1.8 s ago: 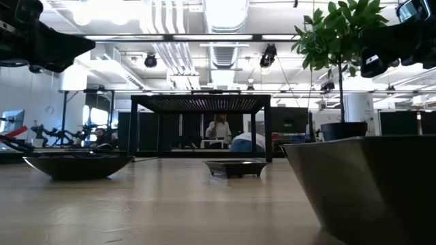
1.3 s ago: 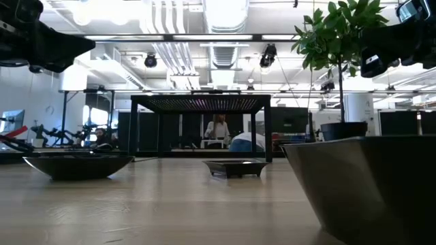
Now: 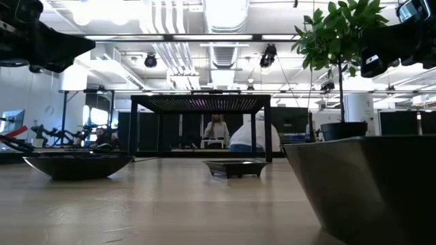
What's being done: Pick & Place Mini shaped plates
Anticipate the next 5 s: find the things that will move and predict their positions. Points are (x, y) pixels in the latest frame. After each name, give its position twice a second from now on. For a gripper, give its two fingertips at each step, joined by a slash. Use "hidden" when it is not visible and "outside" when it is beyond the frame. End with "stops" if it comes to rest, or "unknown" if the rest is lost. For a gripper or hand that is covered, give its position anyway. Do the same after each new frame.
robot's left gripper: (94, 51)/(94, 51) (94, 51)/(94, 51) (94, 51)/(94, 51) (94, 51)/(94, 51) (94, 51)/(94, 51) (94, 51)/(94, 51) (94, 51)/(94, 51) (94, 47)/(94, 47) (103, 44)/(103, 44) (111, 49)/(111, 49) (102, 86)/(102, 86)
robot's right gripper: (360, 35)/(360, 35) (361, 21)/(361, 21) (362, 15)/(362, 15) (363, 6)/(363, 6) (363, 6)/(363, 6) (363, 7)/(363, 7) (345, 27)/(345, 27) (345, 31)/(345, 31) (344, 36)/(344, 36) stops

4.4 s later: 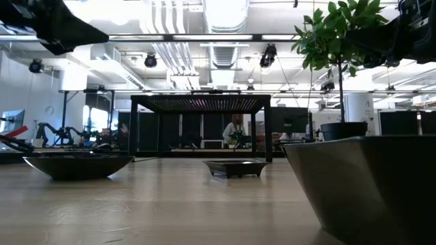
mini black oval plate: hidden hidden hidden hidden hidden hidden hidden hidden (76, 127) (105, 90) (141, 67)
robot's left gripper: (110, 46)/(110, 46) (104, 76)/(104, 76) (100, 106)/(101, 106) (95, 117)/(100, 117) (83, 141)/(89, 143) (78, 149)/(84, 152) (73, 157)/(78, 161) (74, 159)/(75, 159) (98, 124)/(98, 124) (110, 77)/(110, 77) (154, 65)/(154, 65)

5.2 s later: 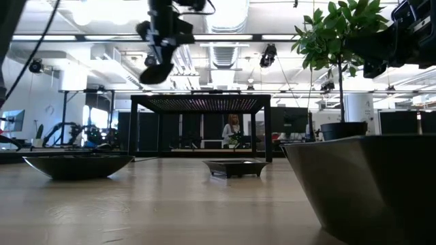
mini black oval plate: (156, 73) (177, 87) (174, 94) hidden hidden hidden hidden hidden hidden hidden hidden
robot's left gripper: (167, 72)/(167, 72) (185, 87)/(185, 87) (179, 96)/(179, 96) (177, 100)/(177, 100) stops

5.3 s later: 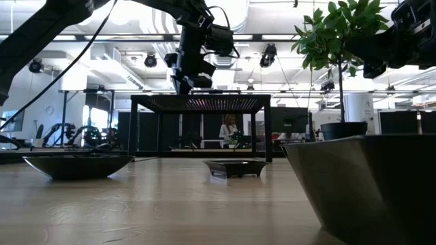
robot's left gripper: (180, 101)/(180, 101) (181, 100)/(181, 100) (181, 98)/(183, 99) (185, 90)/(188, 91) (191, 65)/(193, 66) (198, 36)/(200, 37) (191, 10)/(191, 10) (198, 11)/(198, 11) (194, 8)/(194, 8) (194, 5)/(194, 5) (195, 3)/(195, 3)
robot's right gripper: (343, 46)/(343, 46) (343, 46)/(343, 46) (343, 46)/(343, 46) (343, 47)/(343, 47) (343, 49)/(343, 49) (340, 53)/(340, 53) (341, 50)/(341, 50) (344, 72)/(344, 72) (360, 85)/(360, 85) (366, 103)/(366, 103) (364, 105)/(364, 105)

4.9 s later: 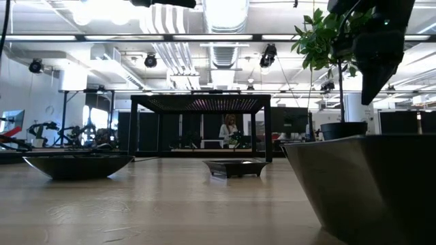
mini black angular dish: hidden hidden hidden hidden hidden hidden hidden (287, 67) (265, 72) (243, 83) (237, 92)
robot's right gripper: (365, 105)/(365, 105) (363, 110)/(364, 110) (365, 133)/(366, 131) (366, 147)/(366, 144) (365, 159)/(365, 156) (356, 150)/(356, 149) (334, 105)/(334, 105) (286, 68)/(286, 68) (256, 71)/(256, 71) (235, 84)/(235, 84) (231, 95)/(231, 95)

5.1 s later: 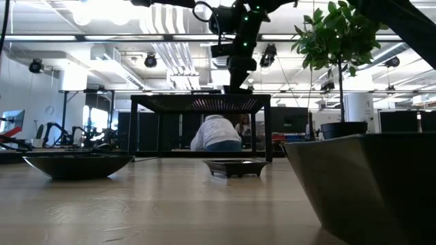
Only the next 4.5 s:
robot's left gripper: (194, 5)/(194, 5) (194, 5)/(194, 5) (194, 5)/(194, 5) (194, 5)/(194, 5) (184, 18)/(184, 18) (133, 56)/(133, 56) (75, 73)/(75, 73) (9, 109)/(9, 109) outside outside
robot's right gripper: (231, 95)/(231, 95) (232, 99)/(232, 99) (232, 98)/(232, 98) (235, 74)/(235, 73) (243, 19)/(243, 19) outside outside outside outside outside

